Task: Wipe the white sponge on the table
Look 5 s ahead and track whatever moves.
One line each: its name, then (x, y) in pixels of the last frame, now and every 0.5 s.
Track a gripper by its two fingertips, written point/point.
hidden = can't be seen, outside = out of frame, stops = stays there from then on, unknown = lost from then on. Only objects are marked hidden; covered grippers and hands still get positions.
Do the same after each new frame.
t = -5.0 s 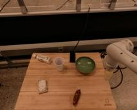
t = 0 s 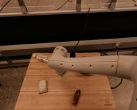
robot gripper: (67, 81)/(60, 77) (66, 82)/(58, 78) (64, 83)/(56, 79) (63, 83)/(54, 80) (62, 84)/(52, 81) (60, 85)/(50, 82) (59, 85)/(47, 83) (58, 86)/(45, 84) (56, 87)/(43, 85) (55, 88)/(41, 86) (54, 88)/(39, 87)

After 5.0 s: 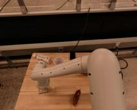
robot gripper: (54, 88)/(39, 87) (54, 88)/(39, 86) (54, 87)/(39, 86) (53, 87)/(39, 85) (53, 86)/(39, 85) (53, 86)/(39, 84) (53, 85)/(39, 84) (53, 84)/(39, 83) (53, 84)/(39, 83) (53, 83)/(39, 82) (53, 83)/(39, 82)

